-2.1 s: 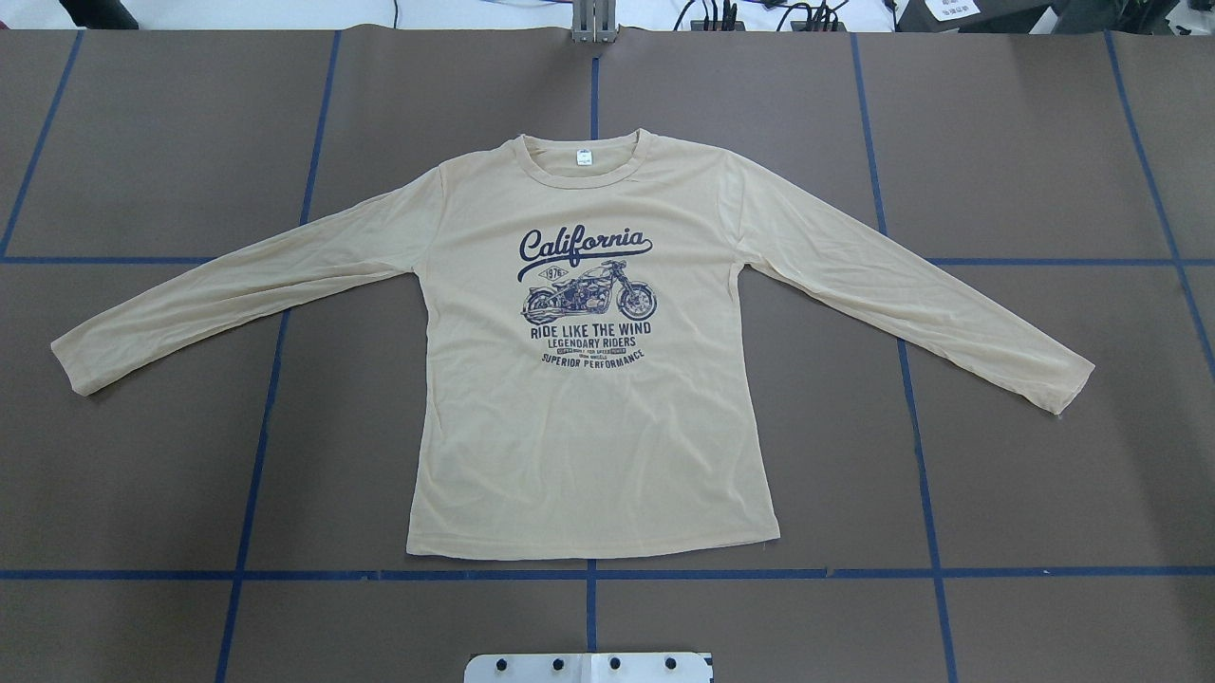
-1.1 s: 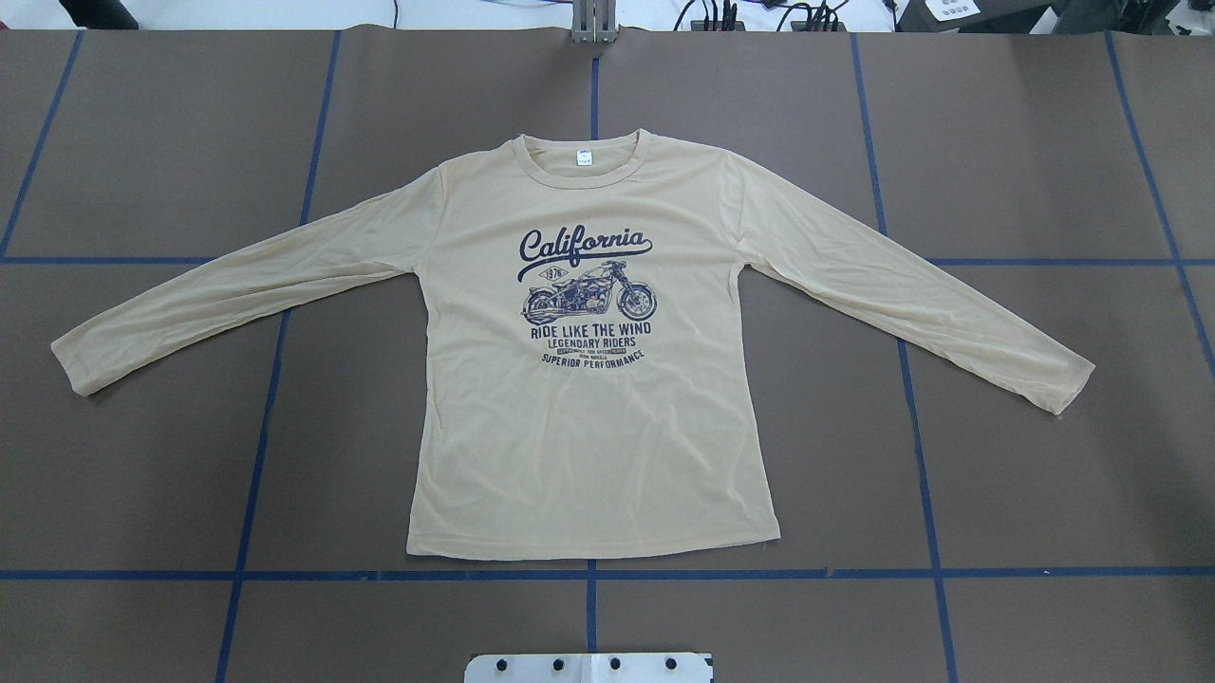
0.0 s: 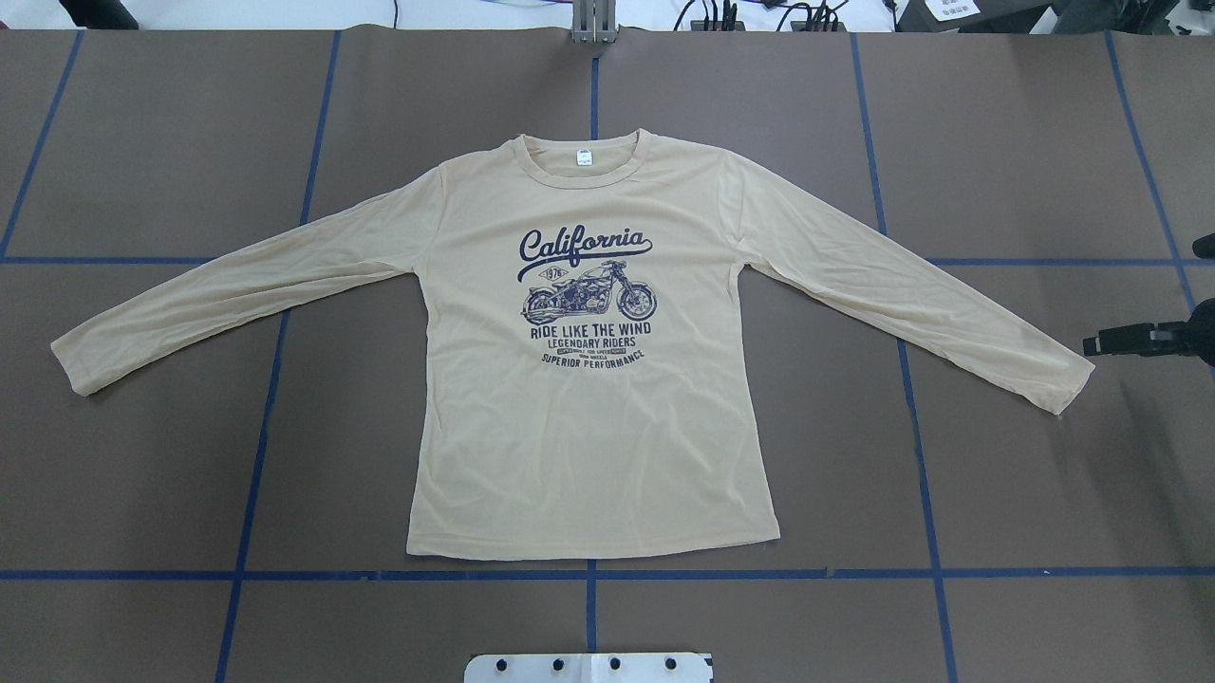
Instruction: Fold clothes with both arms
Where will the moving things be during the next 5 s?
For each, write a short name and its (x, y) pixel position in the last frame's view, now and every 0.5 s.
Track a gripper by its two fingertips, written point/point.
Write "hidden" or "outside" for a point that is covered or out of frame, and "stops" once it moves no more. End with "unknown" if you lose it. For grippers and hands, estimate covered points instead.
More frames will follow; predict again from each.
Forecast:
beige long-sleeve shirt: (585, 338) (585, 338) (585, 338) (585, 338) (585, 338) (572, 336) (563, 338) (556, 340) stops
robot's right gripper: (1086, 347)/(1143, 347) (1068, 370)/(1105, 370) (1064, 369)/(1090, 368) (1073, 364)/(1074, 364) (1044, 297)/(1045, 297) (898, 204)/(899, 204) (707, 169)/(708, 169) (547, 148)/(548, 149) (459, 154)/(460, 154) (370, 128)/(408, 141) (370, 110)/(448, 137)

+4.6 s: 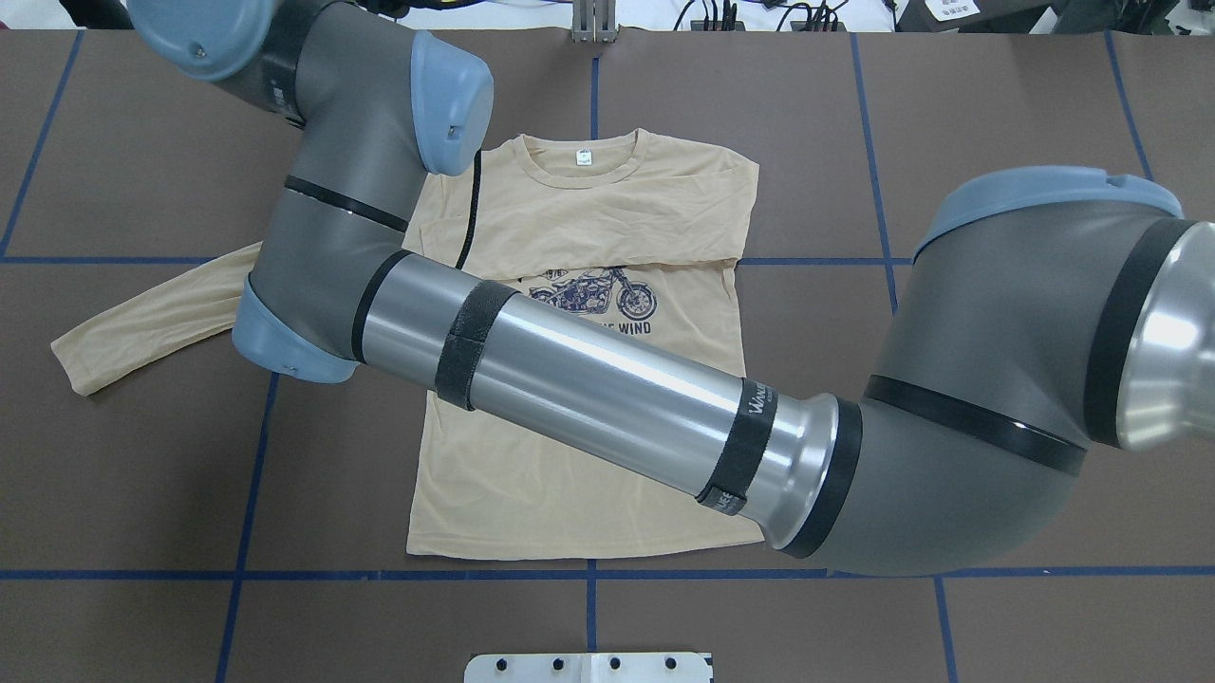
robot's left gripper: outside outside outside outside (3, 327)/(51, 372) (33, 350)/(75, 391) (56, 364)/(89, 398) (78, 379)/(83, 384) (106, 362)/(106, 362) (209, 269)/(209, 269) (338, 175)/(338, 175)
robot's right gripper: (360, 123)/(406, 140) (385, 113)/(464, 139) (549, 142)/(628, 154) (780, 191)/(859, 186) (925, 226)/(999, 214) (945, 232)/(1019, 221) stops

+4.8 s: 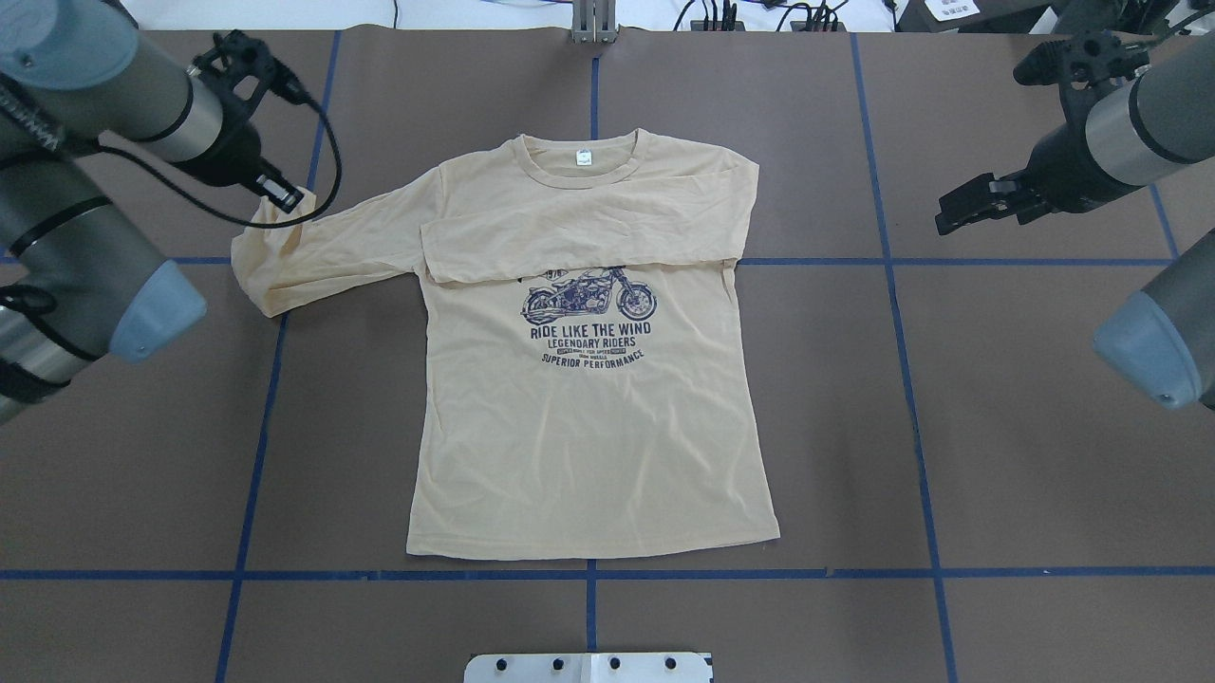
robot's left gripper: (295, 201)/(295, 201) (453, 153)/(454, 153) (629, 187)/(629, 187) (722, 213)/(722, 213) (717, 205)/(771, 205) (611, 245)/(685, 255) (460, 326)/(530, 346) (387, 442)/(457, 459) (397, 519)/(462, 521) (408, 535)/(451, 536) (409, 541)/(445, 543)
robot's right gripper: (941, 227)/(1014, 217) (939, 226)/(1013, 216) (939, 224)/(1012, 214) (938, 224)/(1012, 214) (936, 223)/(1010, 214) (884, 253)/(960, 253) (789, 384)/(867, 386) (764, 494)/(843, 499) (760, 509)/(840, 513) stops

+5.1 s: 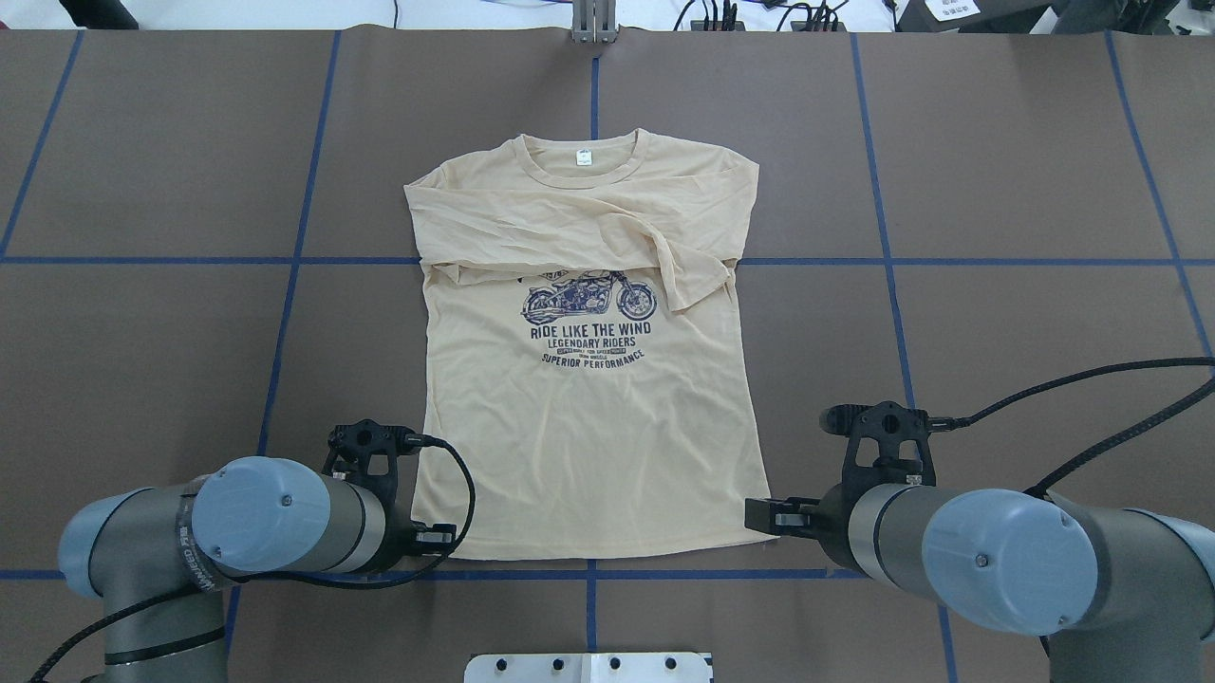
beige long-sleeve shirt: (589, 347) (589, 347) (589, 347) (589, 347) (589, 347) (589, 347) (589, 347) (592, 379) (588, 436) (587, 405) (589, 335)
robot's left gripper: (410, 542)/(444, 543) (427, 543)/(429, 543) (429, 544)/(431, 544) (431, 545)/(433, 545) (431, 545)/(433, 545) (431, 545)/(432, 545) (431, 545)/(433, 545) (424, 560)/(426, 560) (357, 628)/(360, 629) (416, 489)/(418, 490) (403, 279)/(405, 279)
robot's right gripper: (759, 509)/(839, 513) (760, 510)/(839, 514) (741, 509)/(815, 514) (745, 516)/(792, 519) (747, 518)/(790, 520) (740, 517)/(778, 519) (755, 514)/(757, 514) (772, 536)/(773, 536) (793, 605)/(795, 605) (785, 496)/(786, 496) (768, 291)/(769, 291)

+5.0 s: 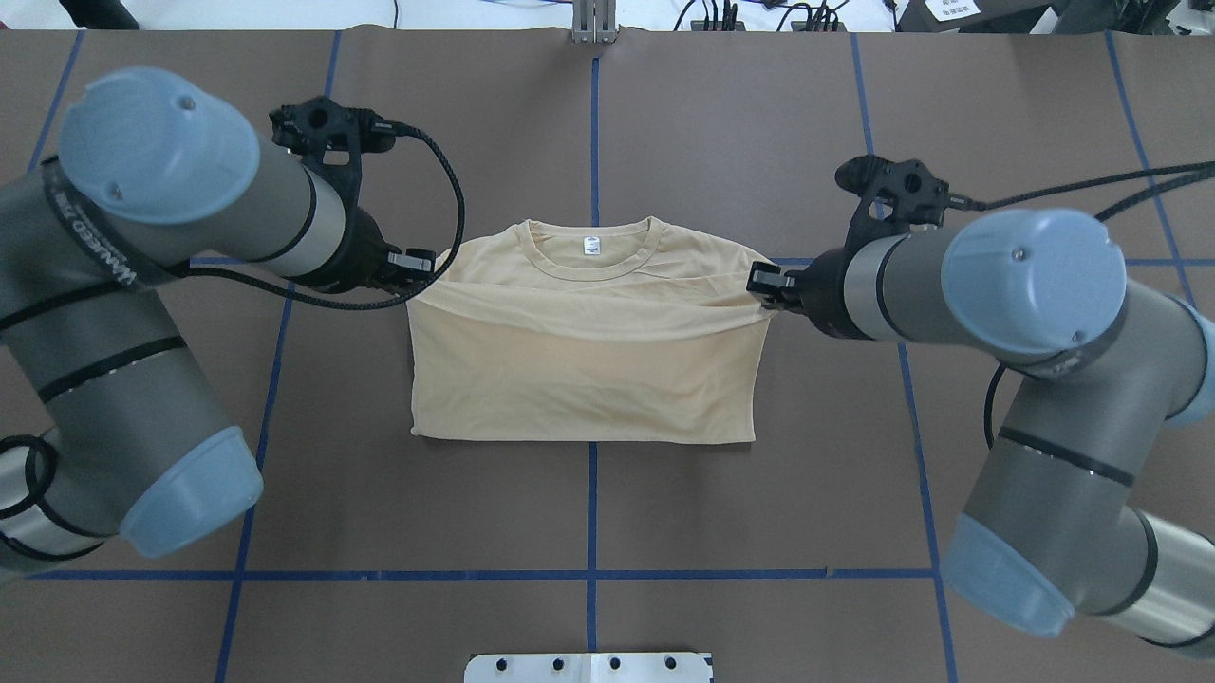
beige long-sleeve shirt: (589, 336) (589, 320) (589, 317) (589, 320) (589, 321) (589, 321) (589, 321) (561, 314) (531, 306) (501, 299) (481, 284)
robot's left gripper: (403, 285)/(405, 285) (409, 216)/(411, 216) (434, 210)/(436, 210) (418, 212)/(440, 218) (368, 250)/(431, 268) (395, 345)/(456, 359) (414, 379)/(463, 392) (437, 397)/(444, 399) (380, 354)/(381, 354) (338, 212)/(339, 213) (338, 106)/(343, 109)
robot's right gripper: (767, 297)/(768, 298) (752, 217)/(753, 218) (748, 211)/(751, 211) (738, 197)/(777, 205) (744, 192)/(813, 204) (756, 196)/(825, 207) (756, 196)/(826, 207) (757, 197)/(826, 207) (755, 198)/(824, 209) stops

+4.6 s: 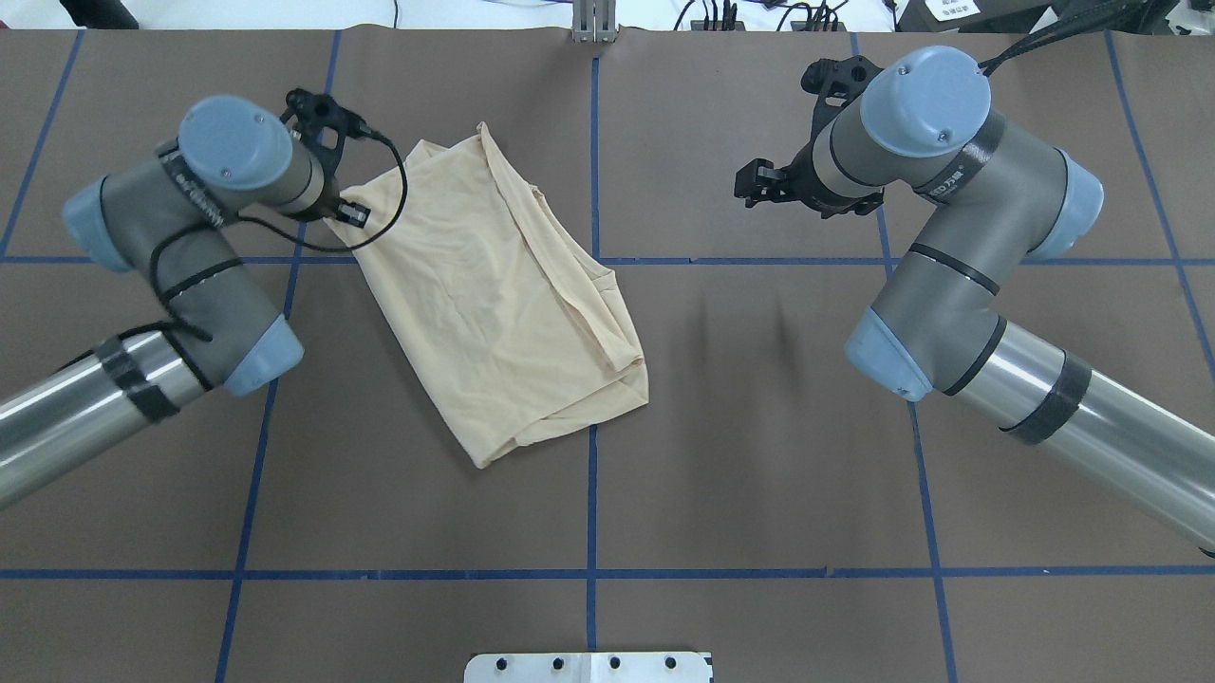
beige long-sleeve shirt: (497, 298) (479, 282) (460, 265) (441, 249) (440, 249) (440, 249) (440, 249) (442, 250) (466, 267) (526, 309) (546, 323)
robot's left gripper: (338, 194)/(338, 194) (338, 100)/(344, 103) (299, 97)/(347, 125) (286, 112)/(344, 146) (282, 117)/(340, 150) (281, 118)/(338, 151) (277, 120)/(335, 154) stops
robot's right gripper: (750, 201)/(819, 211) (745, 201)/(814, 211) (669, 201)/(737, 218) (561, 217)/(622, 236) (540, 241)/(580, 252) (535, 252)/(569, 261) (530, 262)/(562, 270) (541, 269)/(545, 270) (571, 291)/(572, 291) (654, 361)/(655, 361) (633, 367)/(666, 372)

